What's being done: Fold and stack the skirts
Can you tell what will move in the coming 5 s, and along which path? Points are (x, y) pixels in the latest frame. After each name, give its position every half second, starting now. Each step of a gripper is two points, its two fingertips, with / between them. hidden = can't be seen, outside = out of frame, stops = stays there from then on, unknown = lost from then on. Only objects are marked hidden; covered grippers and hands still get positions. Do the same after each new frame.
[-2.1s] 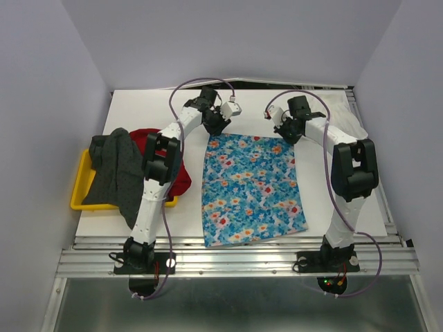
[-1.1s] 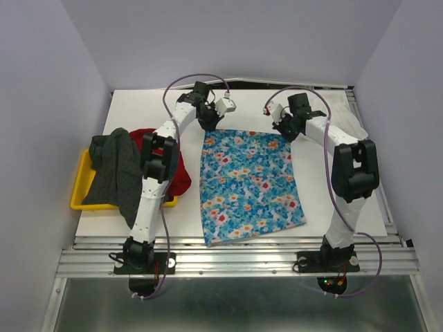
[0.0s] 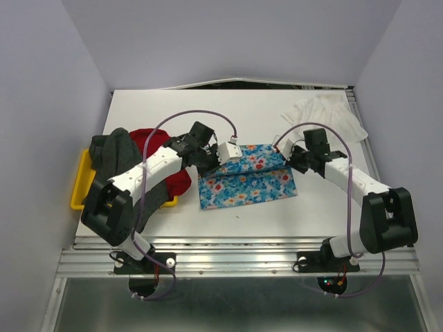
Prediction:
blue floral skirt: (246, 176) (247, 176) (246, 178) (243, 185) (240, 187) stops
robot's left gripper: (215, 171)/(215, 171) (214, 179)/(214, 179) (209, 160)/(209, 160) (207, 202)/(208, 204) (217, 190)/(220, 198) (235, 195)/(237, 203) (248, 191)/(251, 198) (264, 186)/(266, 193) (267, 191)/(267, 191) (268, 191)/(268, 191) (268, 192)/(270, 197)
robot's right gripper: (294, 163)/(294, 163) (290, 167)/(290, 167) (291, 152)/(291, 152) (289, 189)/(293, 175) (280, 175)/(289, 165) (275, 182)/(284, 179) (293, 178)/(303, 181) (290, 186)/(295, 190) (289, 193)/(291, 194) stops

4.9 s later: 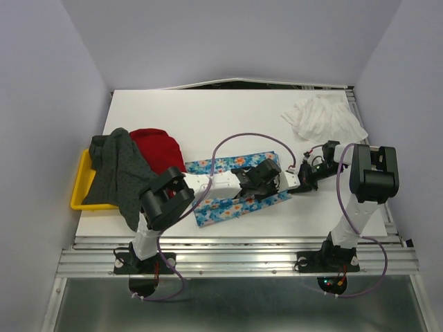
blue floral skirt: (237, 187) (237, 187) (237, 190) (237, 190) (237, 192) (237, 192) (238, 191) (240, 191) (245, 188) (252, 178) (255, 182)
robot's left gripper: (268, 193)/(269, 195) (268, 195)/(268, 195) (270, 199)/(270, 199) (271, 201)/(271, 201) (272, 207)/(272, 207) (273, 207)/(273, 207) (273, 207)/(273, 207) (241, 175)/(243, 178) (225, 177)/(225, 177) (235, 162)/(235, 162) (233, 160)/(234, 162)
robot's right gripper: (289, 193)/(289, 193) (289, 193)/(289, 193) (289, 192)/(289, 192) (288, 192)/(288, 192) (289, 192)/(289, 192) (292, 185)/(299, 191) (284, 190)/(286, 190) (286, 190)/(286, 190) (293, 192)/(293, 192) (305, 145)/(315, 144) (273, 158)/(279, 155)

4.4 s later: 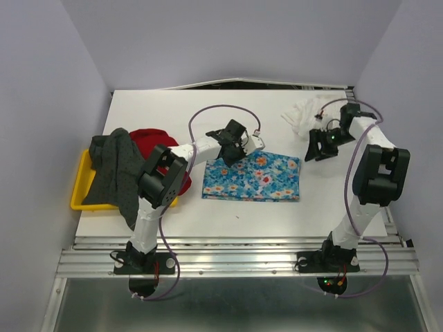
blue floral skirt: (252, 177) (255, 181) (257, 186) (258, 187) (255, 183) (253, 181) (253, 181) (253, 182) (251, 183) (248, 184) (244, 186)
robot's left gripper: (234, 162)/(234, 163) (235, 160)/(235, 161) (214, 178)/(214, 180) (215, 191)/(215, 191) (222, 154)/(223, 155) (209, 145)/(214, 151) (236, 202)/(236, 216) (245, 215)/(244, 228) (253, 220)/(253, 223) (248, 223)/(248, 223) (249, 200)/(249, 200)
robot's right gripper: (305, 159)/(315, 159) (275, 152)/(282, 149) (280, 175)/(285, 172) (283, 189)/(287, 187) (275, 196)/(281, 197) (275, 172)/(284, 171) (264, 140)/(269, 139) (258, 153)/(263, 152) (258, 154)/(262, 153) (255, 157)/(258, 155) (251, 162)/(254, 159)

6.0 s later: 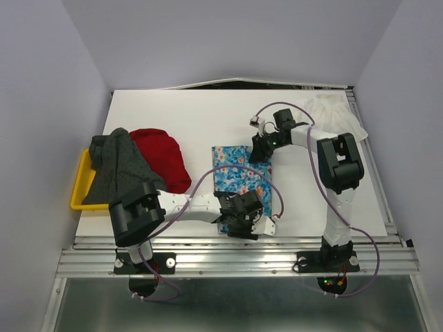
blue floral skirt: (243, 189) (242, 194) (241, 196) (241, 198) (241, 197) (240, 198) (241, 197) (242, 198) (238, 191) (238, 189) (236, 187)
robot's left gripper: (243, 224)/(241, 236) (248, 233)/(245, 247) (248, 236)/(248, 236) (248, 219)/(248, 219) (244, 210)/(243, 219) (239, 212)/(236, 227) (242, 209)/(241, 226) (234, 192)/(237, 210) (234, 211)/(233, 231) (244, 214)/(242, 233) (238, 204)/(239, 221)
robot's right gripper: (250, 163)/(253, 161) (248, 171)/(250, 169) (248, 172)/(250, 170) (248, 172)/(250, 170) (248, 172)/(249, 170) (247, 170)/(249, 169) (248, 167)/(253, 165) (251, 178)/(255, 176) (244, 168)/(247, 168) stops

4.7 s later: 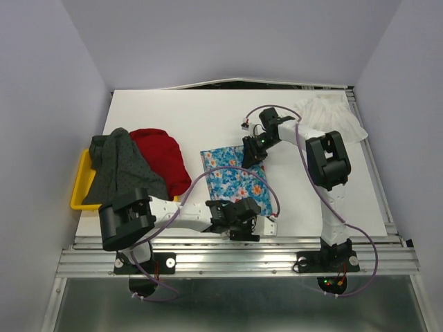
robot's left gripper: (245, 216)/(244, 233) (232, 202)/(233, 220) (234, 209)/(233, 228) (233, 212)/(232, 230) (237, 215)/(237, 215) (243, 211)/(243, 211) (241, 201)/(241, 201) (236, 217)/(236, 217) (239, 216)/(239, 216) stops
robot's right gripper: (244, 168)/(247, 167) (244, 167)/(247, 166) (244, 167)/(247, 166) (244, 166)/(247, 166) (244, 167)/(247, 167) (247, 172)/(249, 171) (247, 172)/(249, 170) (250, 174)/(254, 172) (256, 177)/(259, 176) (254, 198)/(256, 197) (247, 165)/(252, 162)

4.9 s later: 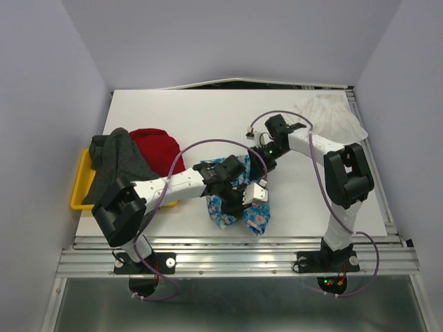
robot's left gripper: (241, 216)/(241, 217) (240, 219)/(240, 219) (241, 203)/(241, 203) (239, 183)/(239, 184) (236, 175)/(237, 178) (223, 142)/(233, 160) (219, 165)/(228, 181) (218, 153)/(224, 165) (224, 156)/(229, 163) (226, 161)/(226, 161) (222, 157)/(226, 161)
robot's right gripper: (250, 179)/(255, 177) (241, 149)/(248, 144) (246, 168)/(248, 166) (245, 172)/(246, 171) stops

